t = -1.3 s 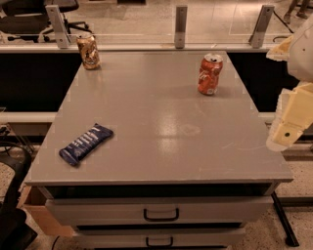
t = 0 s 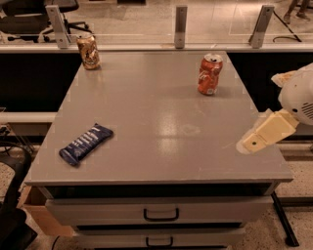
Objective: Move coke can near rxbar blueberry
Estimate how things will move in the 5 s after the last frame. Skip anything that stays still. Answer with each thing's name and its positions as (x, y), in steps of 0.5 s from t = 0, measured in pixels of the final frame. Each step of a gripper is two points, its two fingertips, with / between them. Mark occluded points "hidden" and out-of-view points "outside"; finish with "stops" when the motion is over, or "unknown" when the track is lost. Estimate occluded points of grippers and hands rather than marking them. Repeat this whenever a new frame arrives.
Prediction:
red coke can: (210, 74) (210, 74) (210, 74) (210, 74) (210, 74) (210, 74) (209, 74) (207, 73) (202, 72) (200, 72) (197, 71)
white robot gripper with yellow fingers: (240, 148)/(273, 78) (226, 139)/(270, 83) (220, 118)/(273, 72) (216, 99)/(273, 59) (207, 95)/(260, 58) (198, 91)/(247, 57) (189, 86)/(234, 56) (181, 82)/(221, 53) (176, 74)/(206, 52) (178, 71)/(204, 54) (180, 68)/(201, 55)

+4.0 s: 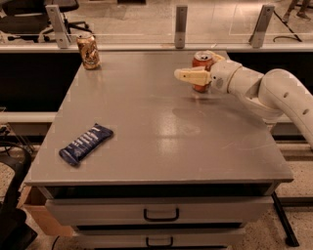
red coke can: (202, 72) (200, 72) (197, 71) (195, 70) (193, 72) (191, 84) (177, 105) (158, 120) (137, 128) (130, 131) (126, 132)
white robot gripper with yellow fingers: (176, 74)/(206, 52) (178, 71)/(204, 54) (180, 68)/(201, 55) (180, 64)/(198, 54) (177, 65)/(198, 55) (174, 78)/(196, 66) (158, 99)/(184, 85) (136, 116)/(163, 96) (114, 126)/(140, 104) (109, 129)/(133, 107) (103, 132)/(128, 109)

